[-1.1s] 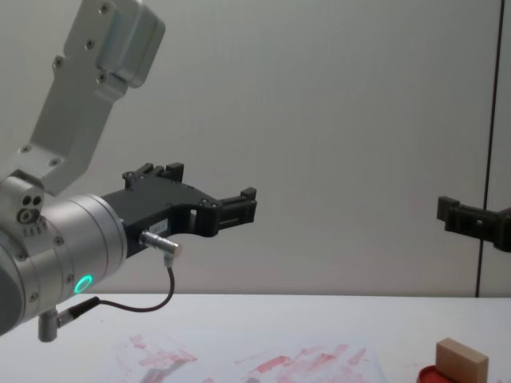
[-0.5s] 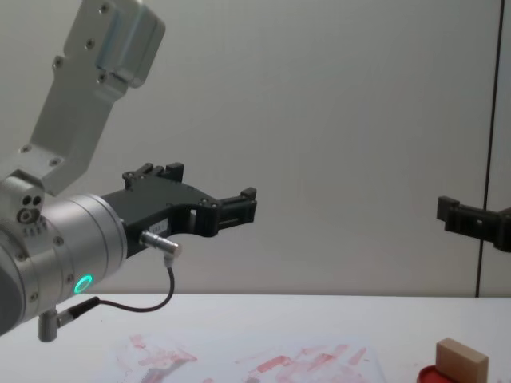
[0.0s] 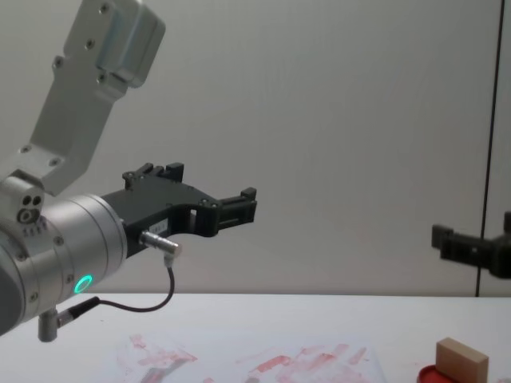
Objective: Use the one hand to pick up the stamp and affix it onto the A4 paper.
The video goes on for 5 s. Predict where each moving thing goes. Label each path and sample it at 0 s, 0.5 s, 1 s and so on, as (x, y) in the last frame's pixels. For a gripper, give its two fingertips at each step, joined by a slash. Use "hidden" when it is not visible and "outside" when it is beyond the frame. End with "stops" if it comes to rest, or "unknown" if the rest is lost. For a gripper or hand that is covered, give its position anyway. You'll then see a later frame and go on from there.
wooden block stamp: (461, 364) (461, 364) (461, 364) (462, 363) (462, 362) (446, 342) (407, 315) (380, 339) (369, 372) (373, 381) hidden
robot's right gripper: (433, 235)/(501, 221) (426, 292)/(487, 272) (422, 334)/(478, 309) (426, 360)/(473, 336) (441, 360)/(462, 349) (437, 339)/(449, 334) (392, 302)/(404, 297) (357, 332)/(369, 326) (352, 376)/(364, 368) outside outside

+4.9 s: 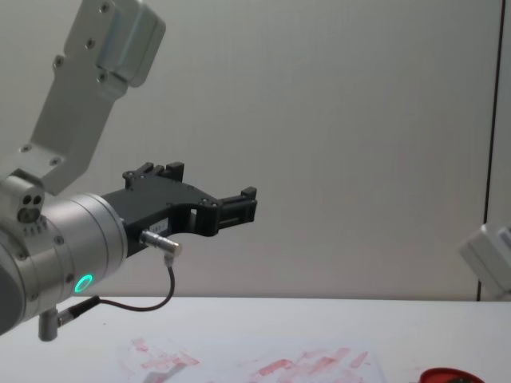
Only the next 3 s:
wooden block stamp: hidden (382, 339) (401, 311) (437, 320) (451, 335) (452, 353) (452, 364)
robot's right gripper: outside outside/(375, 377) (385, 291)/(398, 286) (425, 302)/(438, 297) (444, 335)/(456, 330) (442, 346)/(455, 340) (432, 353)/(462, 340)

